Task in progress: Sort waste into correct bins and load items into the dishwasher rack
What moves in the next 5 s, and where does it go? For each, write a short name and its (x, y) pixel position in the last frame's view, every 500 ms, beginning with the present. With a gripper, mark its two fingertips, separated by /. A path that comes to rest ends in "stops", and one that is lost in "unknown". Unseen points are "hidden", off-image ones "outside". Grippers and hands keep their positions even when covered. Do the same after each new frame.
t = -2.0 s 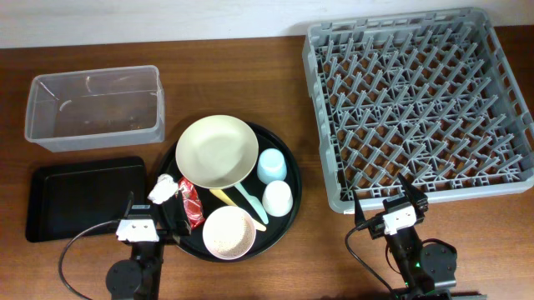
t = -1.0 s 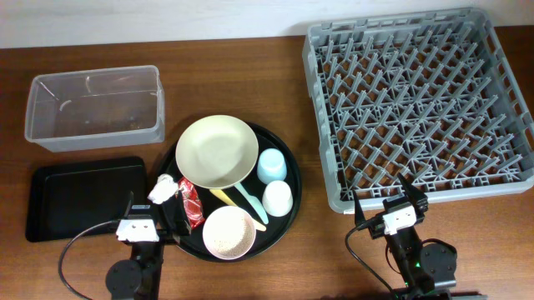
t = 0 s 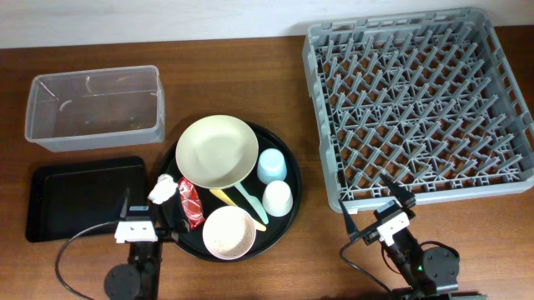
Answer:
white cup: (277, 198) (277, 198) (277, 198) (277, 198) (277, 198) (277, 198) (279, 200) (283, 189) (373, 154) (482, 137) (498, 141)
robot's left gripper: (129, 188)/(176, 187) (115, 174)/(168, 174) (132, 136)/(177, 137) (127, 139)/(173, 137) stops
robot's right gripper: (340, 200)/(379, 175) (354, 186)/(396, 163) (315, 163)/(343, 151) (265, 199)/(299, 183) (261, 197)/(294, 184) (262, 197)/(292, 187) (271, 197)/(292, 189) (273, 183)/(295, 174) (359, 132)/(383, 134) (494, 122)/(515, 137) (495, 128)/(514, 144)

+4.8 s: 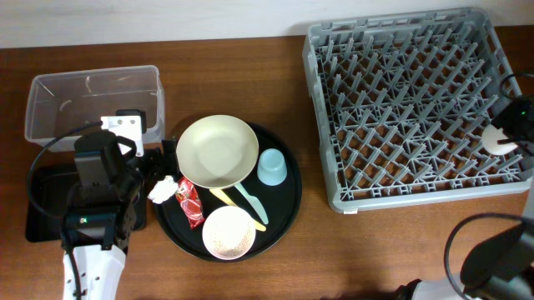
white cup: (500, 138) (494, 145) (492, 149) stops
light blue cup: (271, 167) (271, 167) (271, 167) (271, 167) (271, 167) (271, 167) (284, 160) (317, 139) (375, 122) (446, 137) (452, 150)
robot's right gripper: (503, 122)/(523, 138) (493, 132)/(512, 147) (486, 127)/(517, 151) (364, 109)/(401, 110) (259, 181)/(284, 161) (255, 168)/(284, 147) (259, 171)/(281, 157) (272, 164)/(294, 151) (377, 113)/(407, 115) (452, 126)/(481, 138) (444, 139)/(472, 149)

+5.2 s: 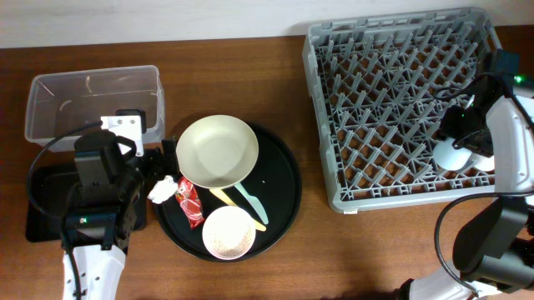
large cream bowl: (217, 152) (217, 152) (217, 152) (217, 152) (220, 151) (232, 149) (318, 82) (496, 35) (491, 46) (484, 50) (467, 56)
robot's right gripper: (444, 139)/(472, 150) (429, 124)/(471, 140) (287, 131)/(319, 124) (250, 149)/(272, 147) (258, 149)/(261, 149) (272, 139)/(273, 139) (372, 72)/(373, 72) (532, 17)/(532, 17) (510, 33)/(510, 33) (500, 29)/(500, 28) (480, 32)/(495, 21)

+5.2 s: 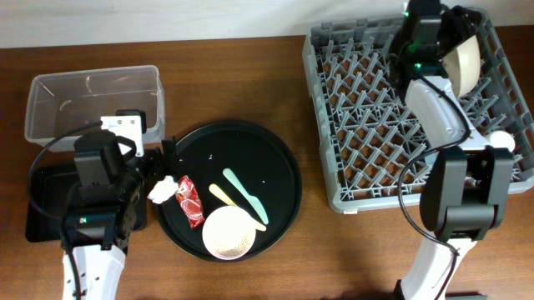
large cream bowl: (460, 58) (448, 65) (436, 68) (423, 71) (418, 73) stops
robot's left gripper: (126, 140)/(173, 138) (126, 140)/(173, 138) (126, 139)/(172, 138) (126, 139)/(172, 138) (126, 139)/(172, 138) (126, 139)/(172, 138) (126, 139)/(172, 138) (126, 139)/(172, 138) (164, 149)/(202, 152) (198, 218)/(216, 219) (191, 227)/(211, 228)
robot's right gripper: (460, 30)/(479, 15) (449, 21)/(476, 3) (381, 10)/outside outside (333, 6)/(410, 20) (242, 95)/(299, 52) (292, 130)/(310, 125) (245, 153)/(271, 144) (290, 102)/(329, 99) (299, 103)/(338, 102) (299, 103)/(338, 101)

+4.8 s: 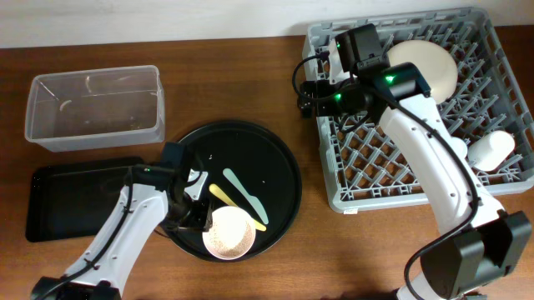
small pink bowl: (229, 232) (229, 232) (228, 231) (228, 229) (218, 200) (141, 180) (81, 188) (69, 187) (57, 186) (45, 184) (69, 178)
white rice: (229, 234) (229, 234) (229, 232) (229, 227) (220, 198) (143, 181) (83, 196) (88, 198) (92, 200) (96, 203) (102, 200)
robot's left gripper: (191, 224)/(211, 225) (195, 229)/(210, 229) (206, 232)/(212, 231) (209, 233)/(209, 233) (197, 204)/(197, 204) (113, 191)/(113, 191) (49, 199)/(49, 199) (42, 212)/(42, 212) (39, 207)/(39, 207) (27, 187)/(27, 187) (56, 175)/(56, 175)
robot's right gripper: (299, 103)/(338, 102) (299, 102)/(338, 101) (299, 101)/(338, 100) (299, 101)/(338, 100) (299, 101)/(338, 100) (302, 101)/(342, 100) (324, 94)/(363, 98) (331, 97)/(370, 102) stops

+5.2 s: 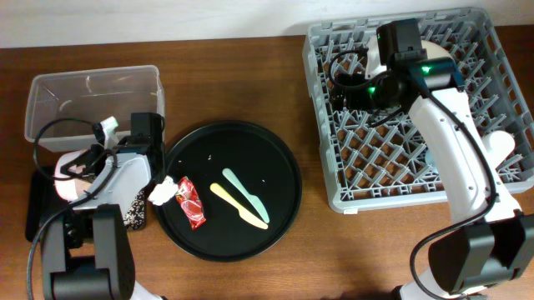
small pink bowl: (78, 176) (82, 180) (88, 179) (146, 164) (229, 159) (233, 150) stops
robot's left gripper: (62, 171)/(62, 171) (67, 173)/(67, 173) (71, 174)/(71, 174) (111, 168)/(111, 168) (208, 155)/(208, 155) (169, 126)/(204, 129) (25, 157)/(75, 129) stops
robot's right gripper: (331, 98)/(370, 103) (331, 99)/(370, 104) (331, 97)/(370, 102) (331, 99)/(370, 104) (332, 105)/(371, 110) (292, 127)/(325, 123) (237, 159)/(259, 152) (243, 156)/(257, 152) (248, 140)/(261, 139) (247, 144)/(259, 144) (254, 144)/(254, 144)

